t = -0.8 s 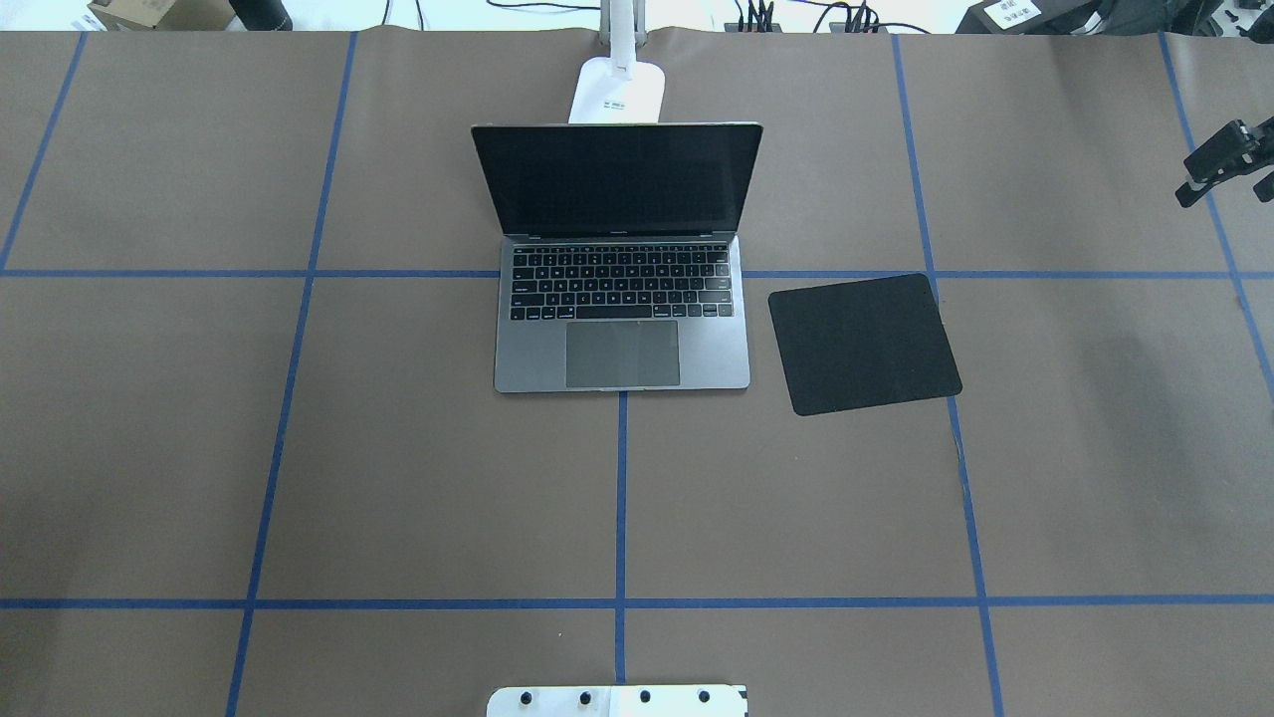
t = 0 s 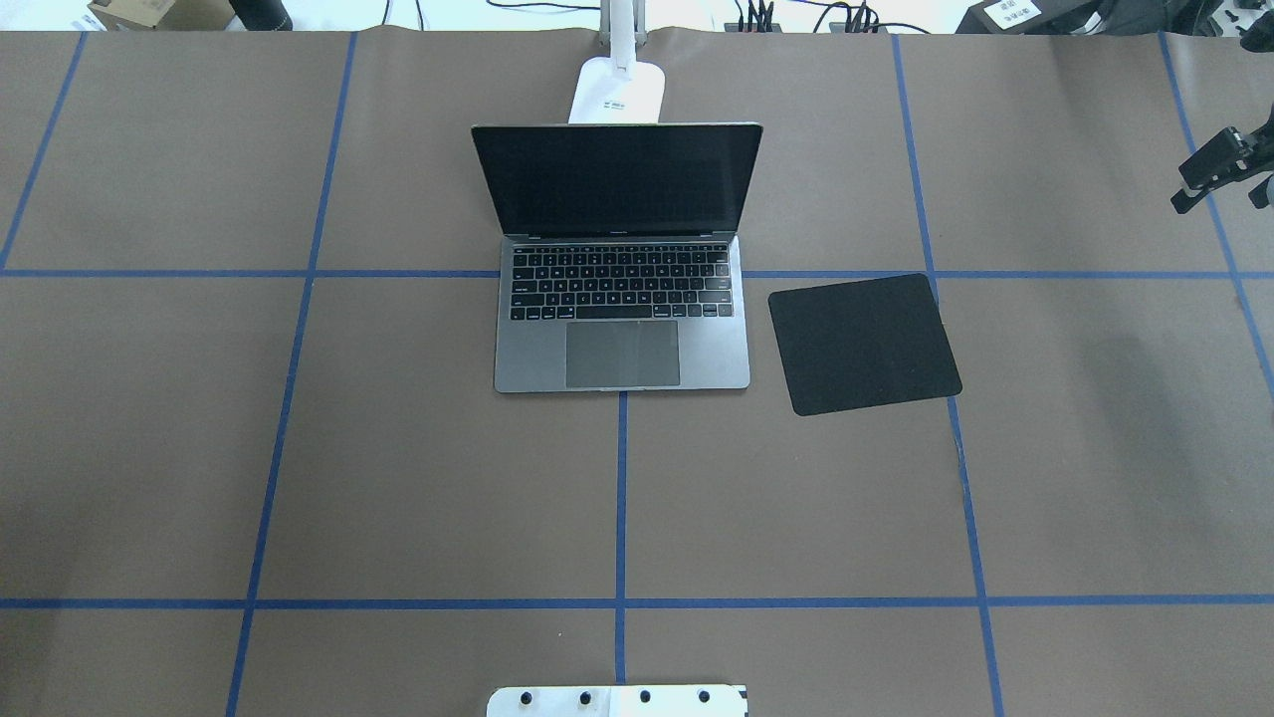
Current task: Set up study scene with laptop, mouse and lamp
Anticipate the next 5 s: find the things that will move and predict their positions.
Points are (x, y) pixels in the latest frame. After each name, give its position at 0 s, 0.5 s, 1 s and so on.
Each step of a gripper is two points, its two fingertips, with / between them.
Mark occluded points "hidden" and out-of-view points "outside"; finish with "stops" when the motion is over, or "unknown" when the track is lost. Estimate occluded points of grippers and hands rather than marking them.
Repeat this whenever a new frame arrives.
white computer mouse: hidden hidden hidden hidden (76, 615) (236, 536) (398, 464) (586, 403) (740, 352) (812, 330) (826, 329)
robot's left gripper: outside outside outside outside/(27, 648) (107, 584)/(143, 593) (228, 520)/(266, 527) (379, 442)/(424, 445) (553, 391)/(603, 391) (725, 340)/(773, 337) (778, 316)/(823, 313) (796, 313)/(842, 311)

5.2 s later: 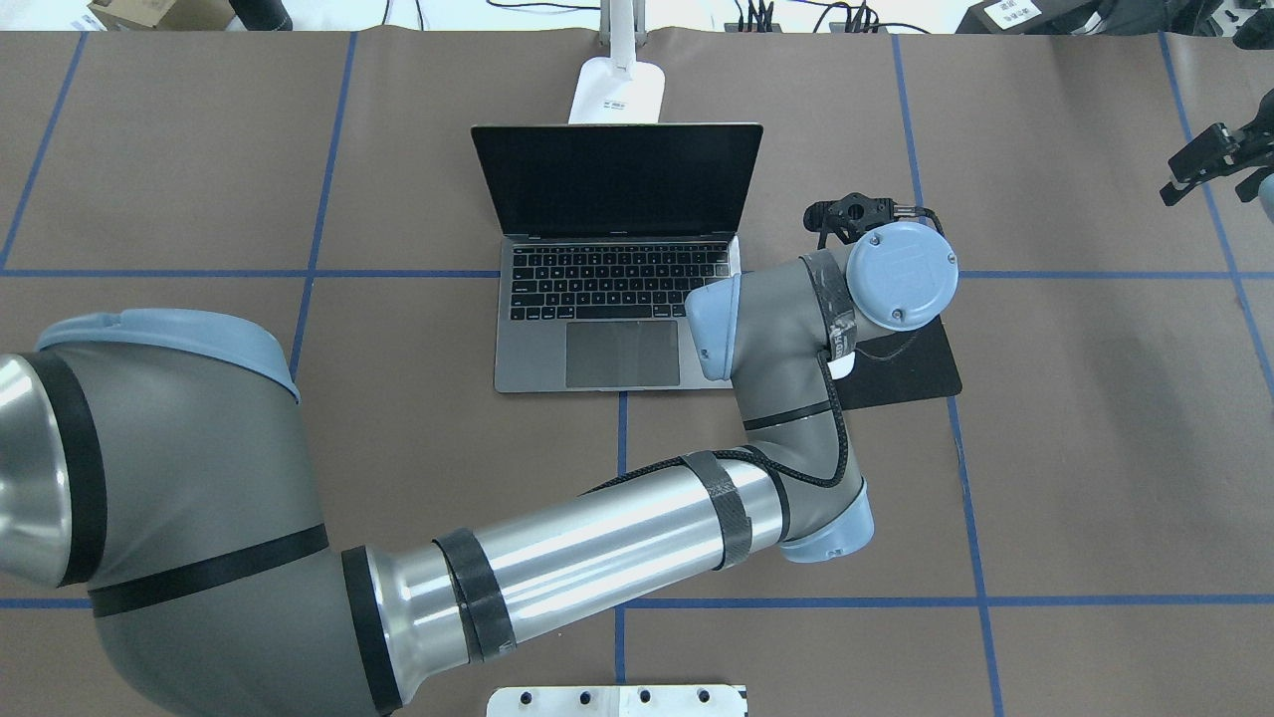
robot's left gripper: (806, 322)/(852, 320) (816, 337)/(862, 332) (806, 339)/(867, 333) (819, 327)/(893, 319) (774, 272)/(855, 262) (523, 237)/(601, 239) (183, 195)/(253, 214) outside outside outside outside
robot's right gripper: (1170, 198)/(1239, 194) (1171, 198)/(1240, 194) (1172, 199)/(1241, 196) (1173, 195)/(1242, 192) (1174, 185)/(1244, 182) (1179, 175)/(1251, 170) (1196, 173)/(1271, 167) (1259, 195)/outside outside stops

